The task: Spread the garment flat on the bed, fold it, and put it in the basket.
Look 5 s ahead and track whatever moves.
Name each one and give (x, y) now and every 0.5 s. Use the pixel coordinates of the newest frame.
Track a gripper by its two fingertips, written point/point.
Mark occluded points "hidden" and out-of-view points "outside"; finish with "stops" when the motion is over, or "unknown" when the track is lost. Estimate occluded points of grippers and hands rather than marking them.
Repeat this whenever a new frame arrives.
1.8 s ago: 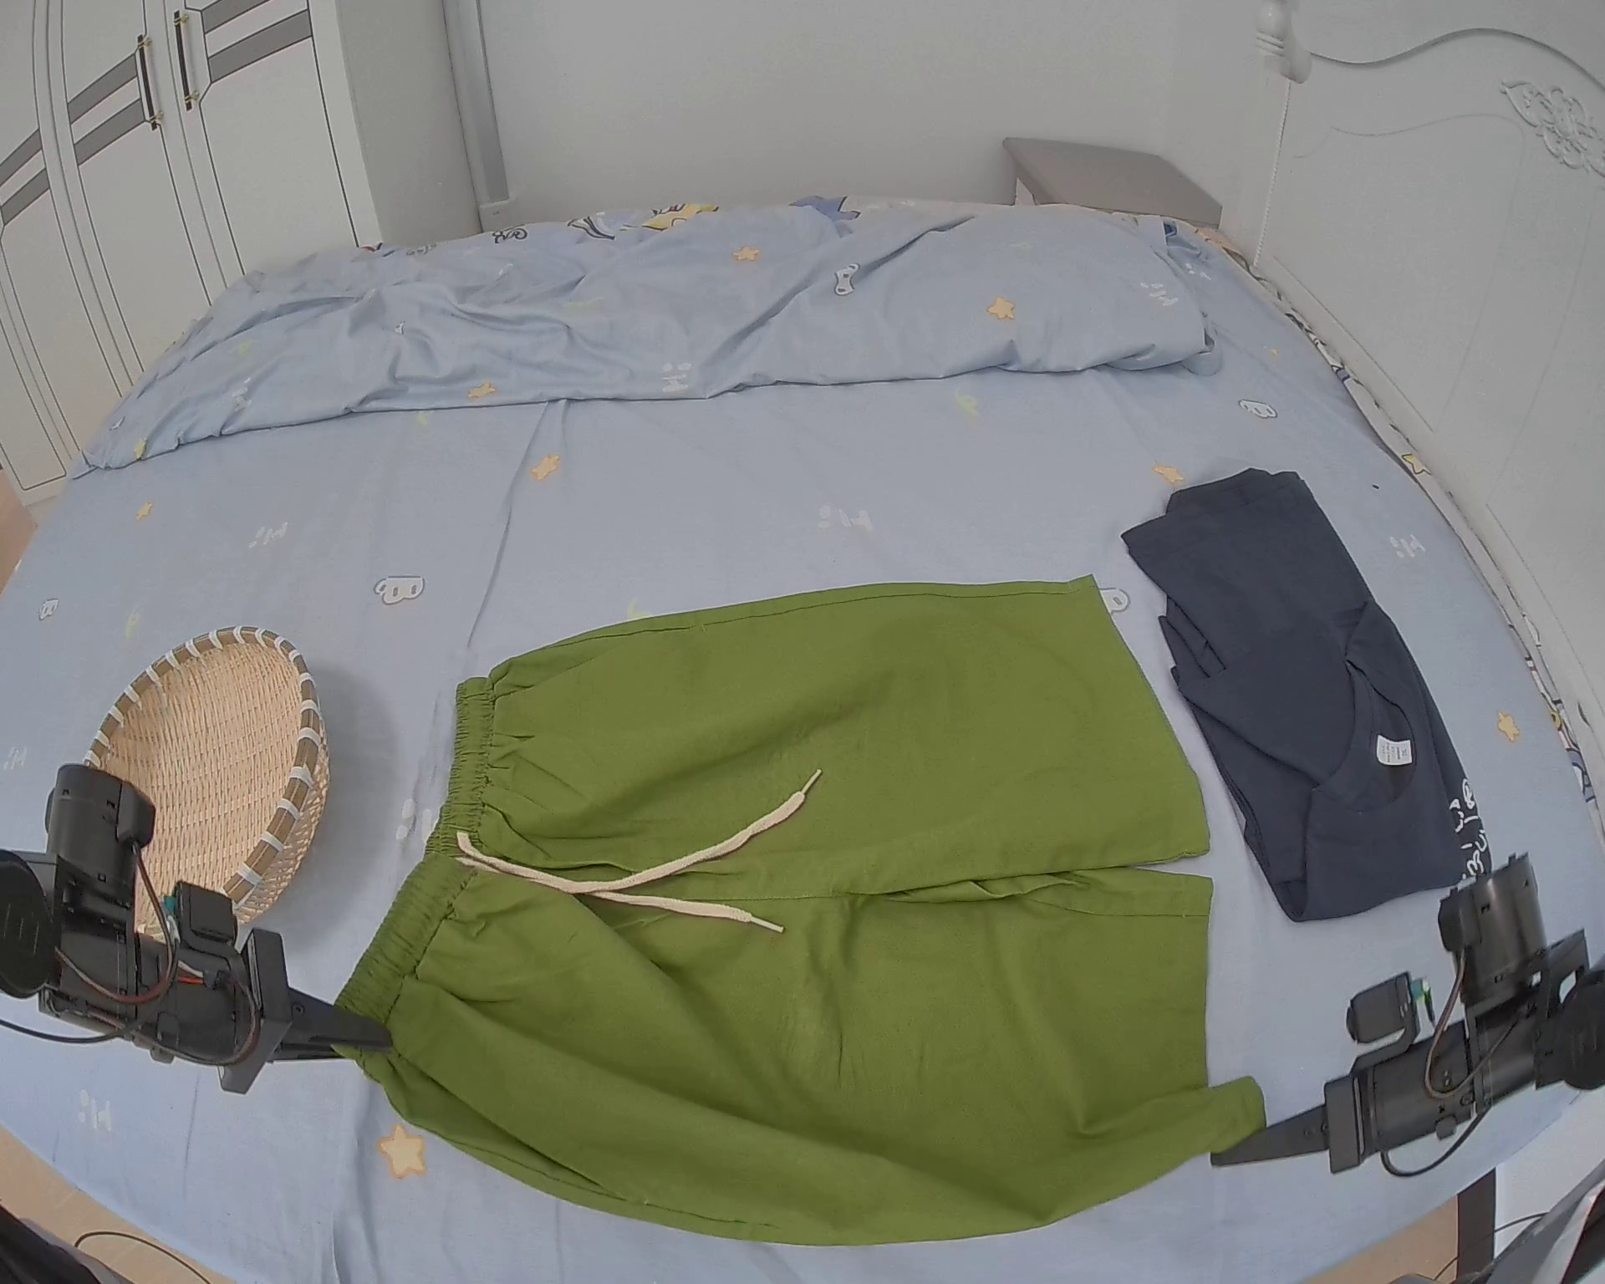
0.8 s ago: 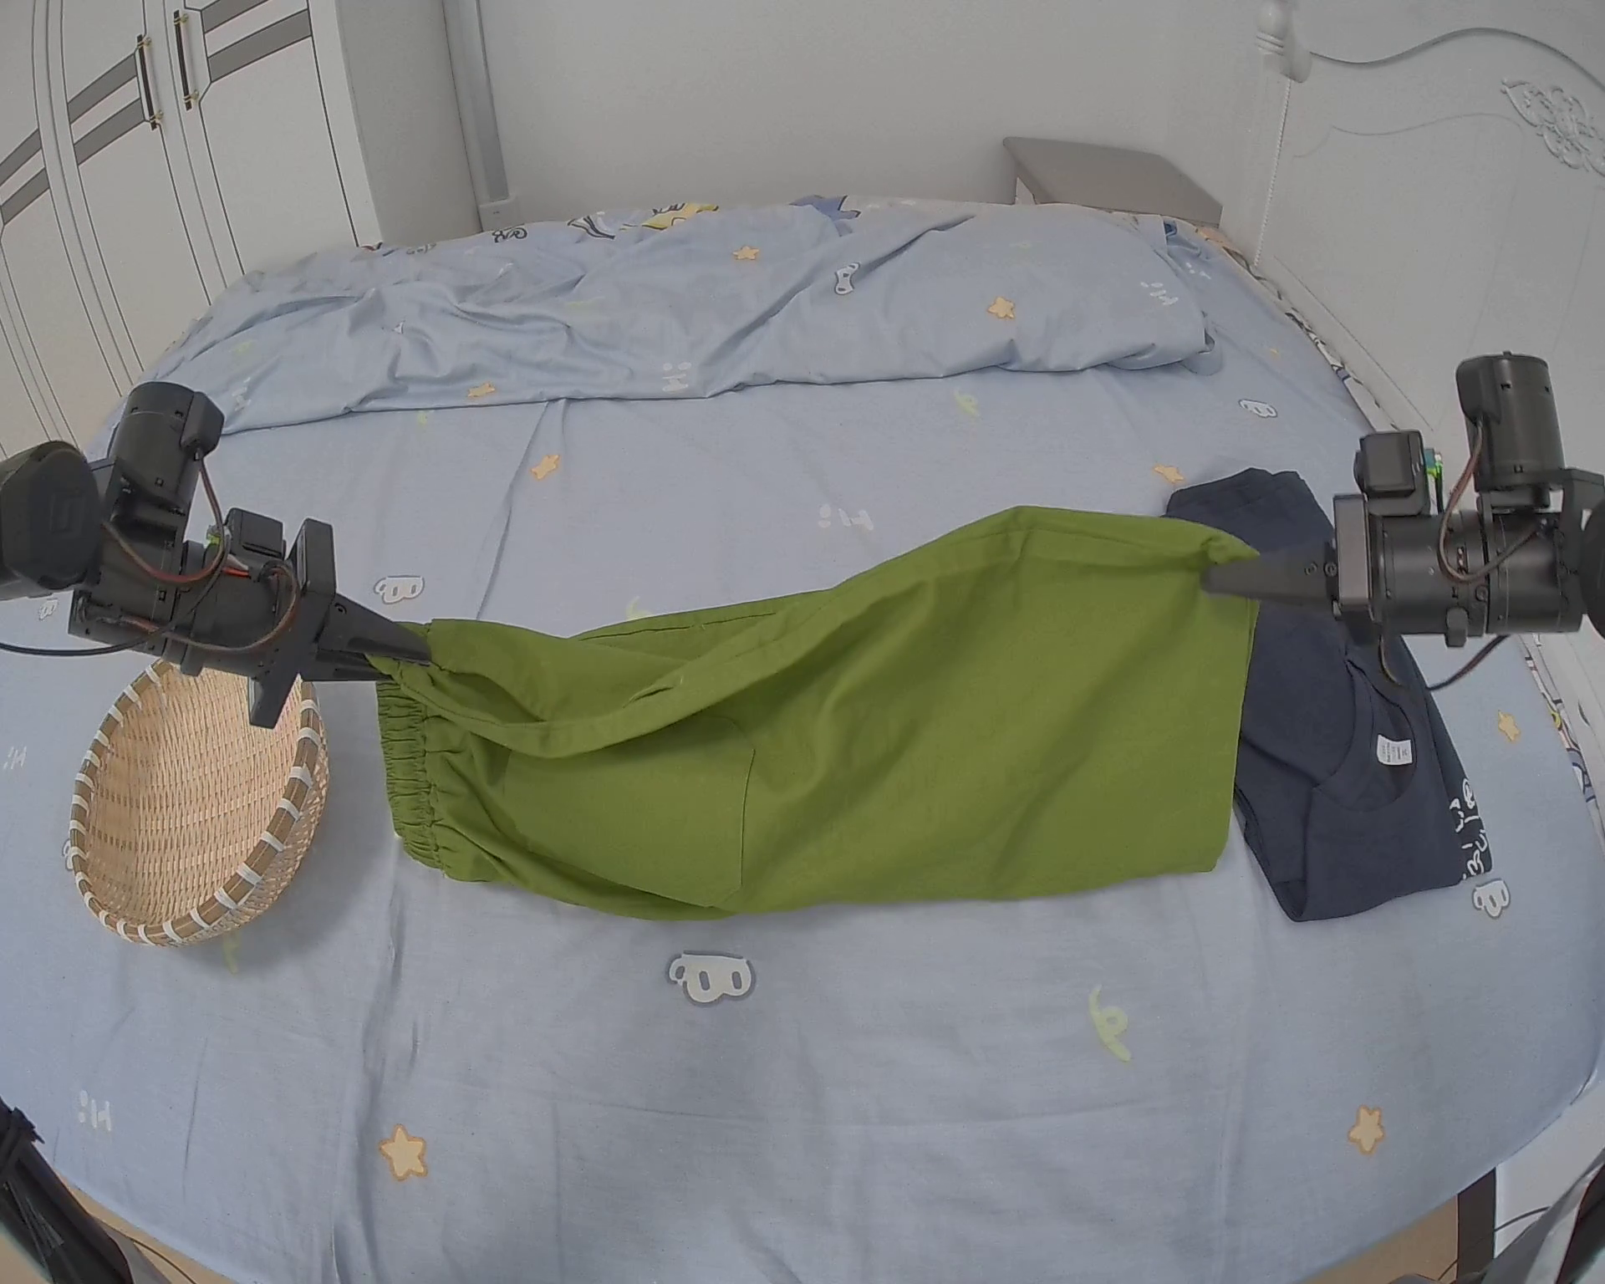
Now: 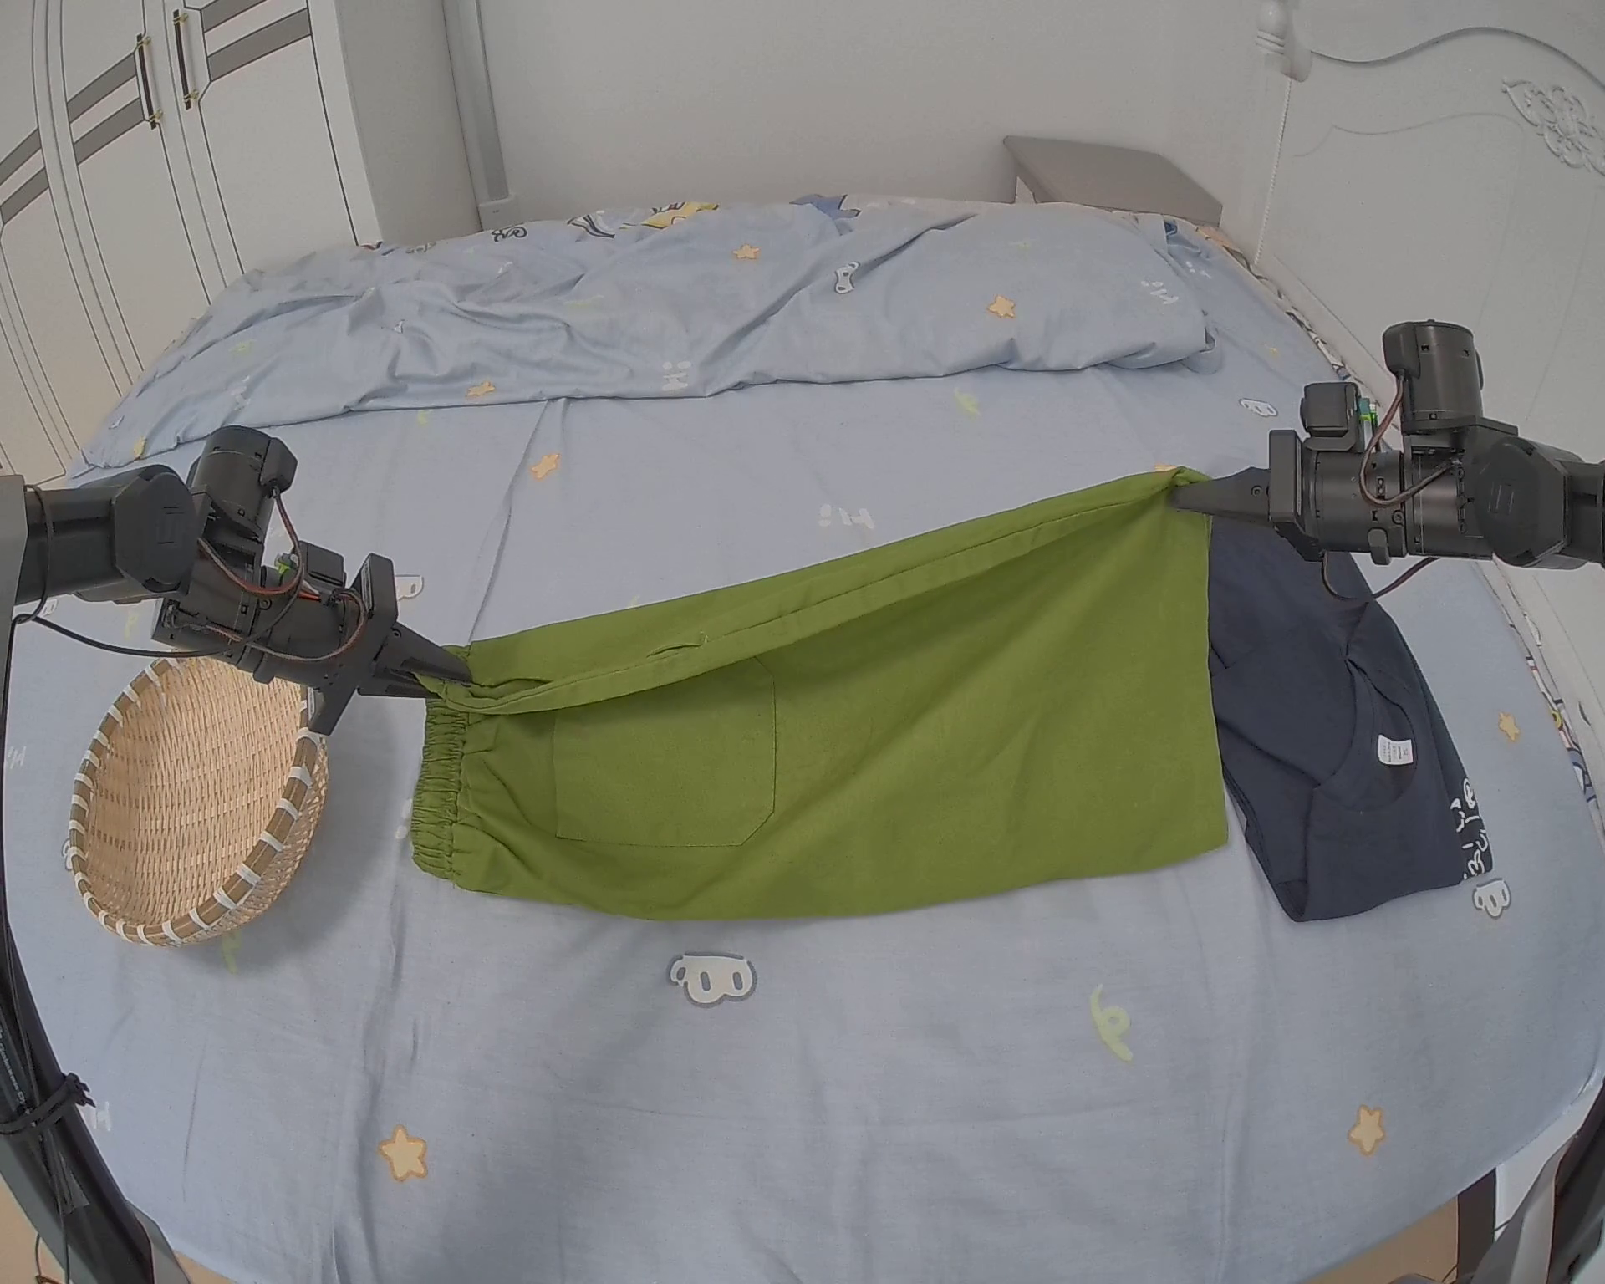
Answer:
green shorts: (845, 717) (840, 717) (835, 717) (821, 733) (812, 742) (812, 742) (812, 742) (812, 742) (809, 742) (799, 739) (793, 738)
robot's left gripper: (451, 678)/(458, 668) (452, 664)/(459, 653) (449, 661)/(456, 650) (432, 699)/(486, 620) (437, 739)/(504, 656) (432, 781)/(499, 724) (443, 793)/(507, 739) (471, 779)/(522, 710) (498, 764)/(505, 753) (474, 738)/(481, 726) (469, 730)/(475, 718)
robot's right gripper: (1171, 503)/(1173, 505) (1151, 512)/(1154, 514) (1153, 516)/(1156, 517) (1115, 533)/(1160, 547) (1105, 558)/(1159, 576) (1150, 595)/(1202, 622) (1160, 604)/(1211, 629) (1160, 602)/(1211, 627) (1165, 602)/(1216, 628) (1148, 715)/(1203, 741) (1112, 787)/(1172, 803)

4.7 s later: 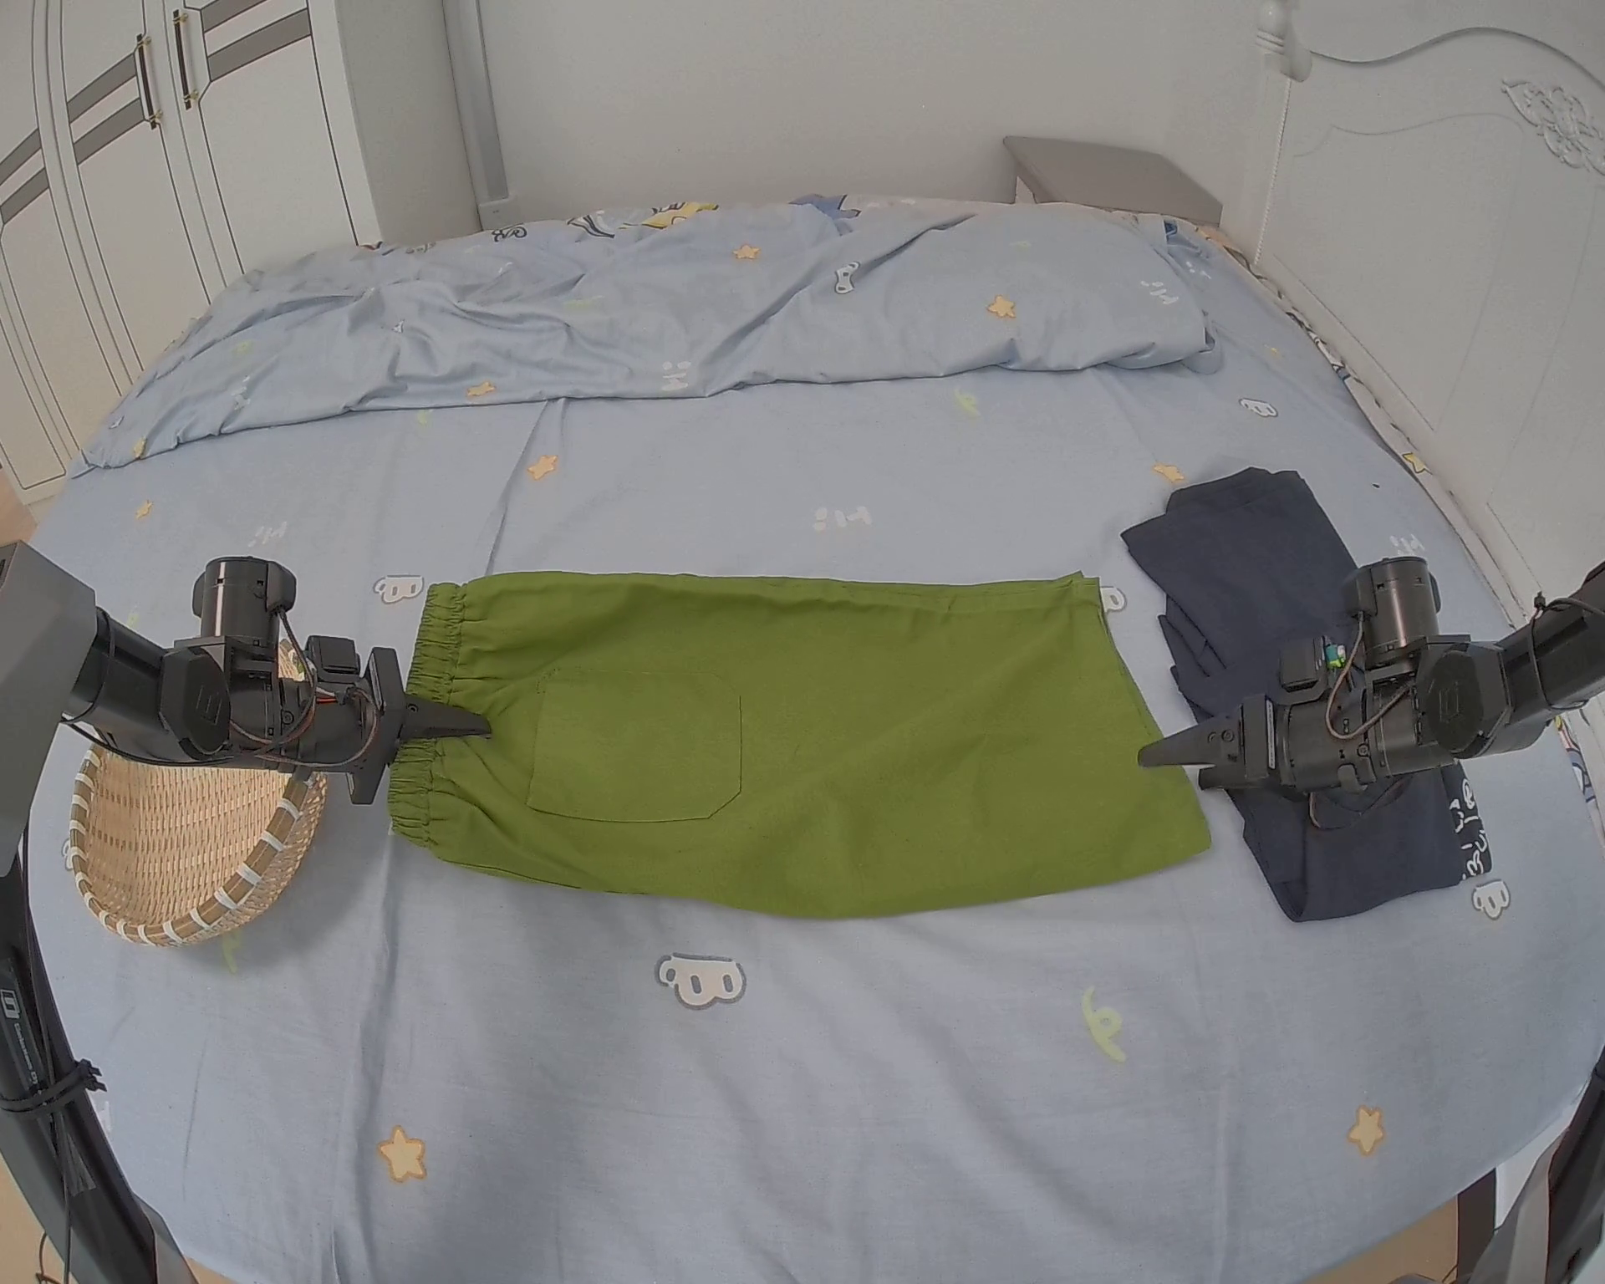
green shorts: (793, 737) (793, 739) (793, 741) (793, 745) (797, 757) (803, 886) (789, 1031) (768, 1063) (745, 1055) (721, 1046) (757, 1040)
robot's left gripper: (469, 732)/(475, 720) (470, 731)/(476, 718) (471, 731)/(477, 719) (470, 730)/(476, 717) (458, 735)/(465, 721) (428, 875)/(436, 863) (387, 1045)/(395, 1037) (375, 1054)/(383, 1045) (316, 1026)/(326, 1020) (291, 972)/(303, 966) (413, 896)/(434, 893)
robot's right gripper: (1135, 760)/(1192, 781) (1096, 796)/(1152, 813) (1085, 801)/(1127, 828) (1115, 806)/(1119, 808) (1145, 786)/(1148, 790) (1190, 925)/(1194, 928) (1191, 1104)/(1194, 1104) (1173, 1117)/(1208, 1110) (1238, 856)/(1265, 884) (1282, 764)/(1299, 791) (1302, 757)/(1313, 782)

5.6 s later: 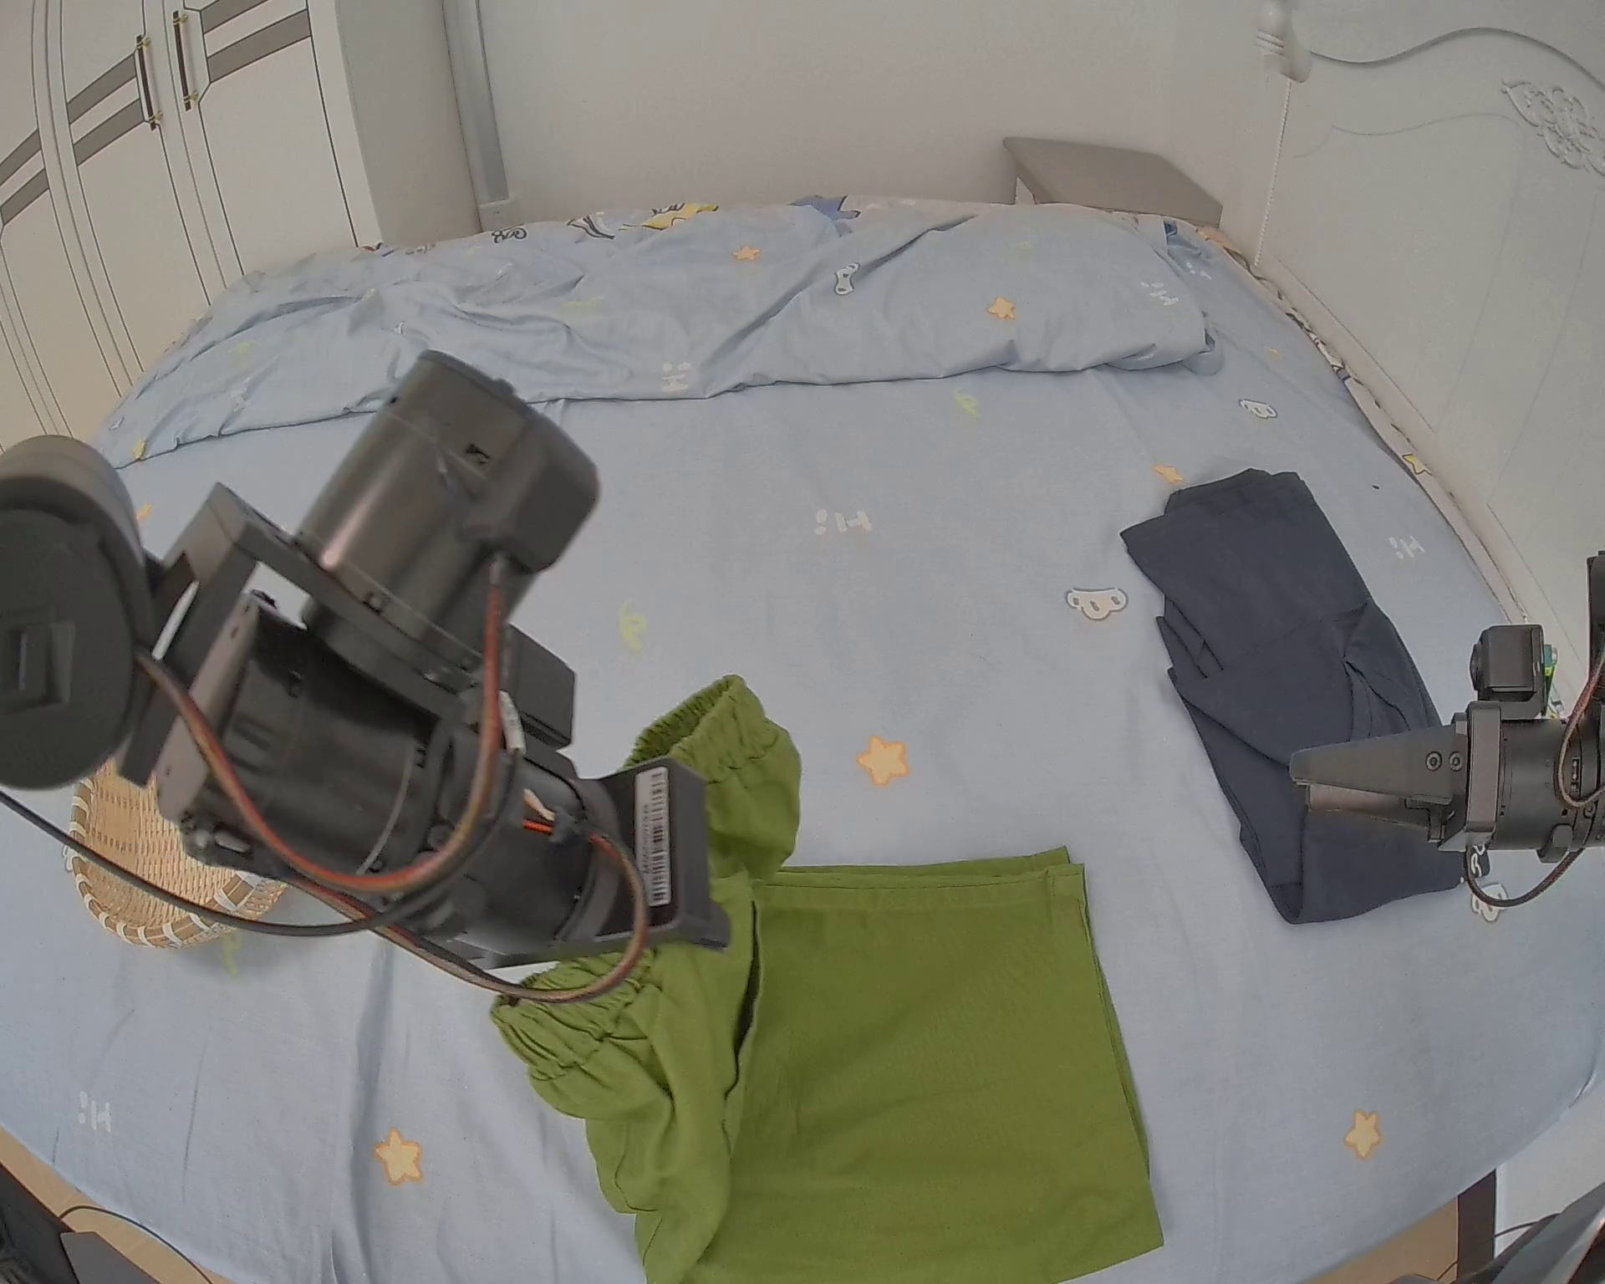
green shorts: (848, 1033) (890, 1038) (899, 1061) (905, 1073) (901, 1073) (897, 1073) (915, 1072) (930, 1069) (923, 1066) (907, 1063) (891, 1059)
robot's left gripper: (688, 923)/(718, 917) (864, 958)/(897, 952) (949, 993)/(1082, 962) (887, 986)/(1083, 918) (645, 975)/(775, 903) (647, 987)/(747, 921) (664, 1002)/(762, 940) (708, 1082)/(810, 1048) (760, 1072)/(863, 1033) (799, 1092)/(854, 1072) (786, 1078)/(796, 1073)
robot's right gripper: (1288, 770)/(1302, 795) (1273, 782)/(1291, 807) (1260, 792)/(1283, 815) (1220, 841)/(1248, 852) (1019, 1089)/(1085, 1033) (928, 1259)/(1025, 1184) (1002, 1267)/(1087, 1199) (1041, 1219)/(1117, 1170) (1043, 1216)/(1117, 1169) (1043, 1214)/(1117, 1167) (1039, 1142)/(1117, 1107)

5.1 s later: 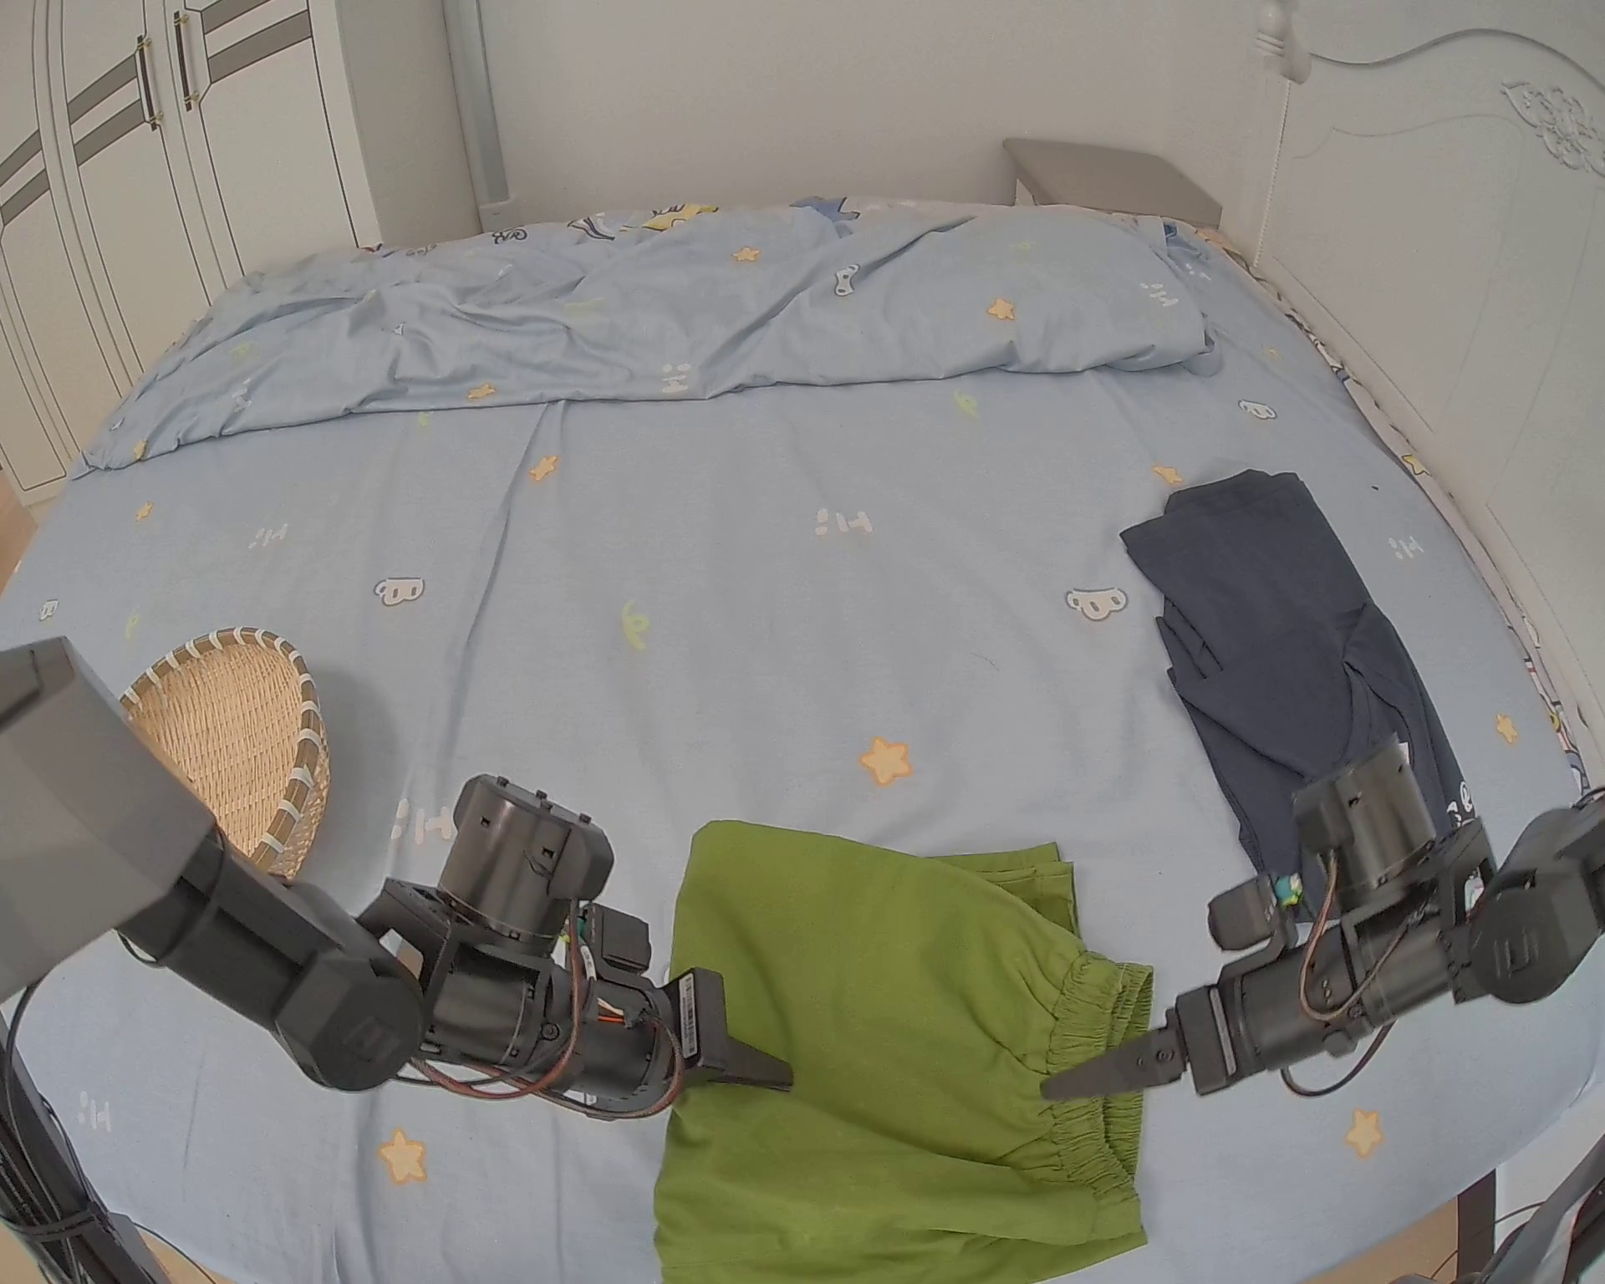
green shorts: (888, 1058) (772, 991) (686, 952) (672, 950) (672, 953) (647, 908) (524, 745) (460, 757) (421, 789) (419, 819) (417, 812)
robot's left gripper: (769, 1070)/(778, 1065) (671, 960)/(681, 955) (587, 913)/(597, 907) (587, 902)/(597, 896) (590, 914)/(600, 909) (613, 860)/(624, 860) (484, 679)/(495, 678) (331, 557)/(340, 553) (290, 792)/(297, 788) (310, 825)/(316, 820) (305, 840)/(356, 796)
robot's right gripper: (1040, 1094)/(1119, 1066) (1159, 847)/(1220, 860) (1174, 829)/(1231, 843) (1176, 828)/(1232, 842) (1178, 828)/(1233, 841) (1183, 825)/(1237, 837) (1191, 809)/(1244, 824) (1207, 797)/(1256, 812) (1209, 804)/(1256, 816) (1198, 826)/(1246, 831) (1195, 831)/(1243, 836)

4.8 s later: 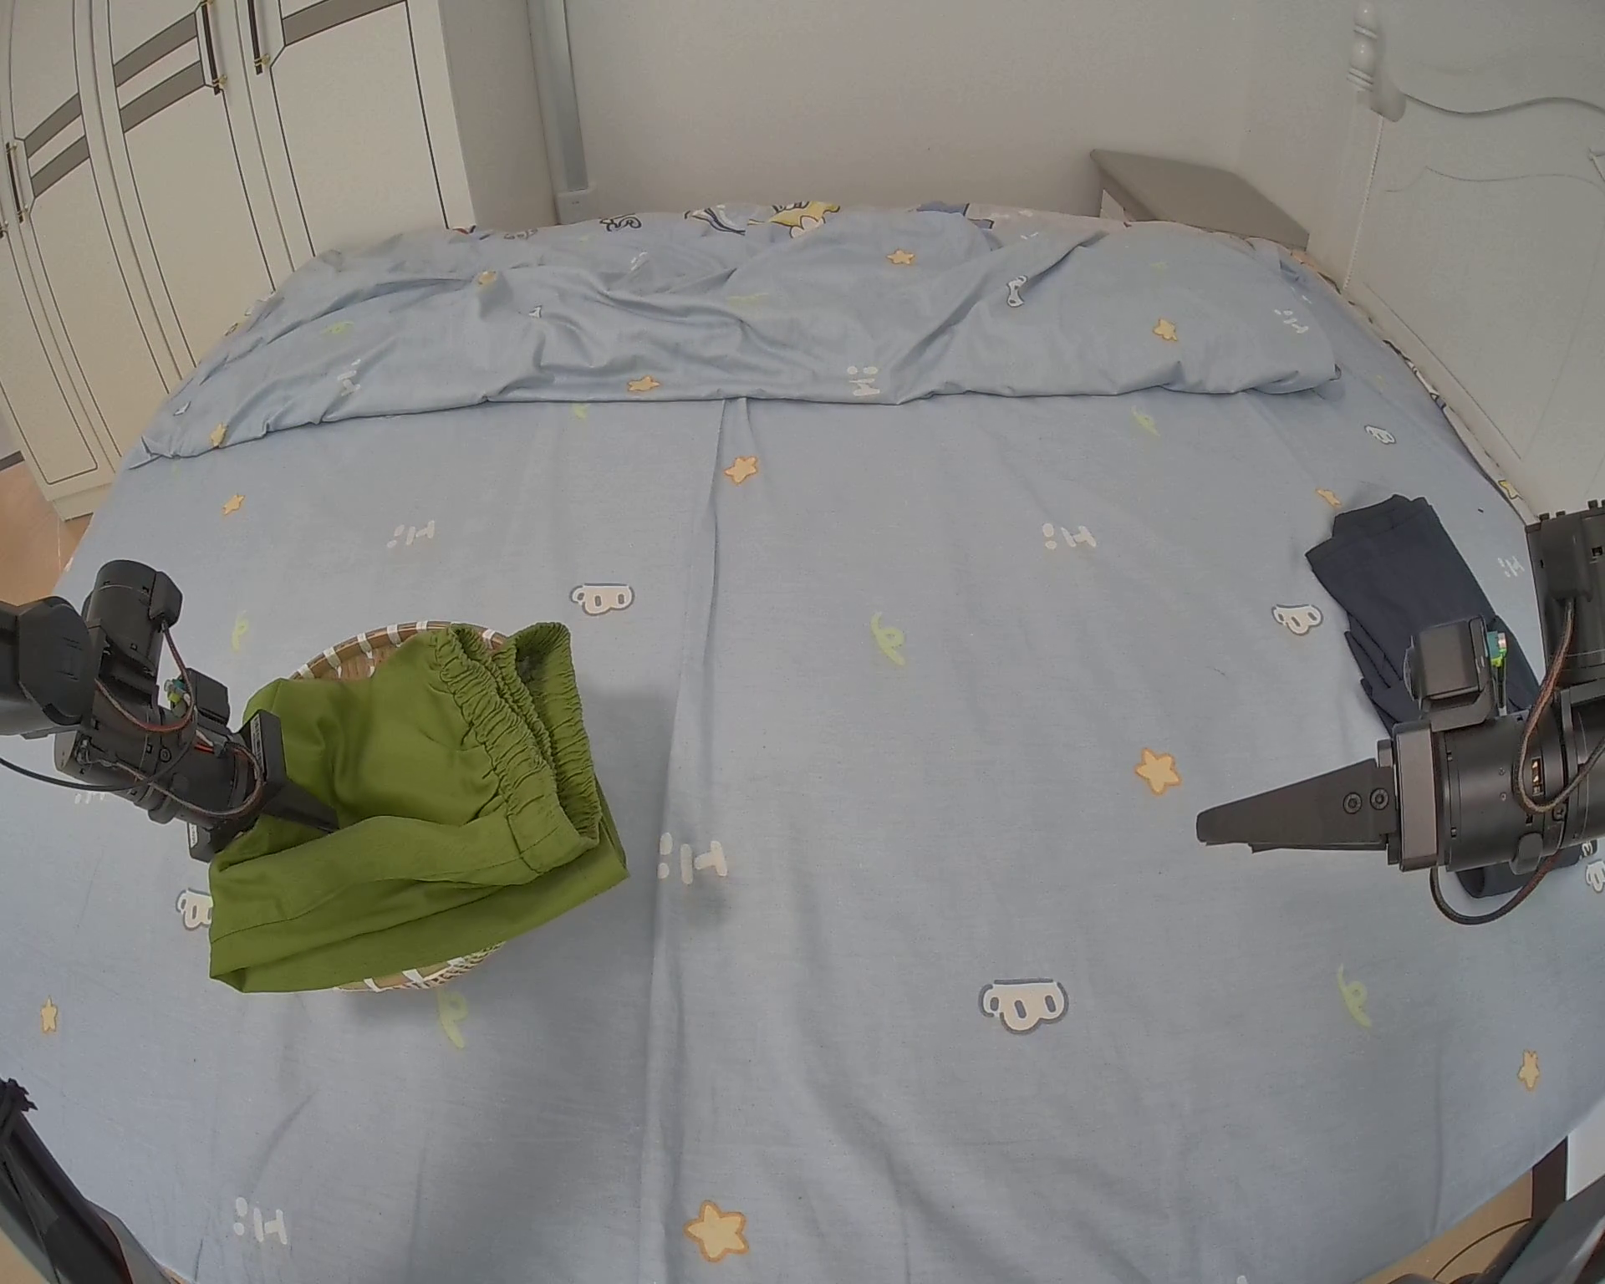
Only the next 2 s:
robot's left gripper: (321, 818)/(329, 811) (275, 817)/(349, 751) (180, 744)/(264, 682) (61, 921)/(136, 943) (90, 1083)/(188, 1148)
robot's right gripper: (1196, 831)/(1244, 835) (1198, 827)/(1245, 832) (1321, 818)/(1350, 790) (1468, 1070)/(1499, 963) (1449, 1175)/(1509, 1067)

